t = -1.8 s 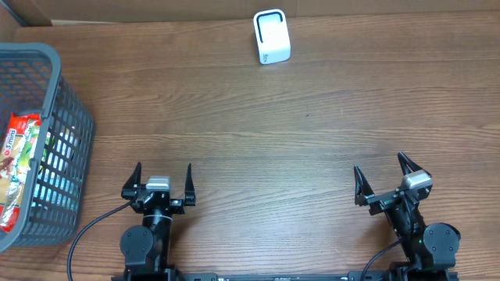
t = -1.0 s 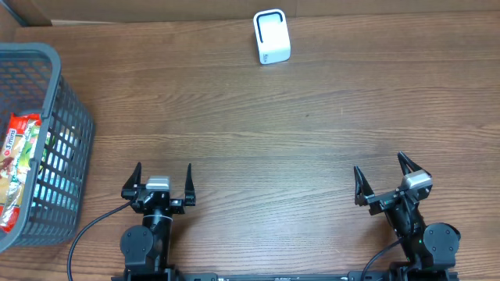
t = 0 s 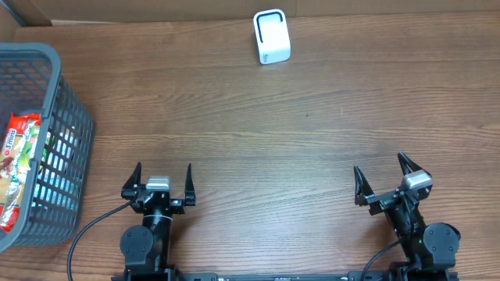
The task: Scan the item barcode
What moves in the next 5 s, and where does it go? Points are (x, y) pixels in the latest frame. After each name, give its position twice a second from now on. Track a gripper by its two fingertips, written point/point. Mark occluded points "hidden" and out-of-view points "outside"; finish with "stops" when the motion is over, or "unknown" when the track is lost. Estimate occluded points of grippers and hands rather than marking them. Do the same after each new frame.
robot's left gripper: (144, 164)/(187, 166) (144, 164)/(187, 166) (144, 164)/(187, 166) (144, 164)/(187, 166) (144, 164)/(187, 166) (147, 163)/(190, 166) (136, 148)/(185, 155) (121, 92)/(176, 99) (108, 95)/(164, 94) (90, 94)/(145, 84) outside/(51, 75)

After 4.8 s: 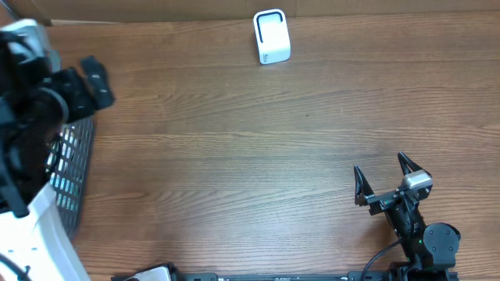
teal packet: (55, 186) (55, 186) (55, 186) (55, 186) (55, 186) (60, 190) (53, 183) (37, 169) (16, 141) (115, 95) (208, 131)
robot's left gripper: (49, 92)/(105, 71) outside outside/(21, 129) (13, 176)/(35, 133) (17, 178)/(34, 136) (46, 205)/(61, 167) (60, 206)/(75, 171) (72, 193)/(73, 191) (3, 136)/(4, 134) (109, 90)/(111, 89) (215, 138)/(217, 138)

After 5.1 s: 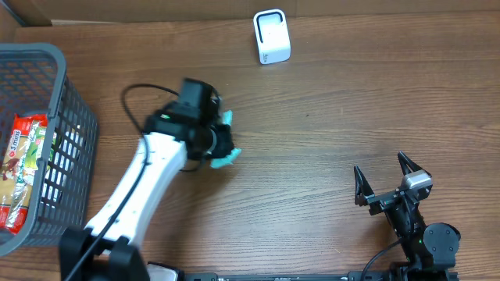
teal packet: (224, 141) (235, 148) (246, 154) (253, 158) stops
white tube with gold cap: (62, 162) (62, 162) (62, 162) (62, 162) (62, 162) (62, 162) (62, 162) (62, 162) (52, 155) (30, 142) (44, 92)
robot's left gripper: (225, 147)/(227, 147) (235, 166)/(260, 163) (175, 100)/(223, 93) outside/(30, 103) outside/(18, 125) (39, 172)/(64, 150) (47, 155)/(73, 143) (57, 157)/(81, 148) (66, 151)/(67, 150) (19, 111)/(19, 111) (15, 72)/(15, 72)

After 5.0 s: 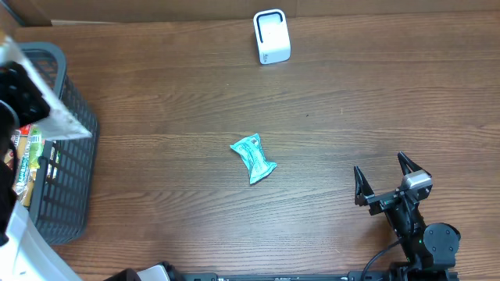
white tube with gold cap: (44, 92) (172, 121) (206, 159) (220, 174) stops
green snack pouch: (41, 152) (41, 152) (41, 152) (41, 152) (41, 152) (41, 152) (41, 152) (41, 152) (45, 155) (50, 155) (15, 104)
robot's left gripper: (15, 72)/(15, 72) (167, 106)/(167, 106) (217, 150)/(218, 150) (206, 147)/(227, 145) (102, 67)/(142, 55) outside/(6, 132) (5, 175)/(25, 144) (2, 156)/(33, 128) (40, 153)/(59, 140) (55, 149)/(56, 149) outside

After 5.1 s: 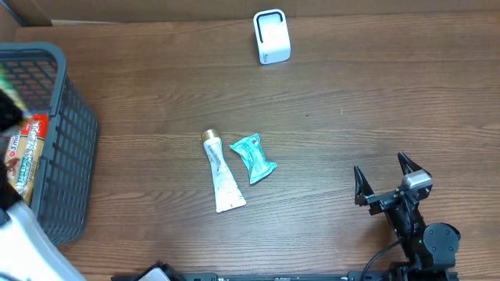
teal packet: (253, 158) (255, 158) (278, 154) stops
white tube with gold cap: (222, 173) (232, 167) (237, 164) stops
green snack pouch: (9, 94) (189, 185) (180, 194) stops
red and yellow spaghetti pack: (20, 173) (20, 173) (20, 173) (20, 173) (20, 173) (20, 173) (20, 173) (21, 172) (22, 172) (33, 165) (41, 166)
robot's left gripper: outside (170, 113)/(170, 113) (214, 145)/(220, 144) (44, 77)/(97, 56) outside/(11, 111) outside/(31, 124) (9, 158)/(47, 144) (12, 161)/(46, 151) (36, 155)/(37, 154) (47, 148)/(63, 142) (44, 165)/(70, 153)

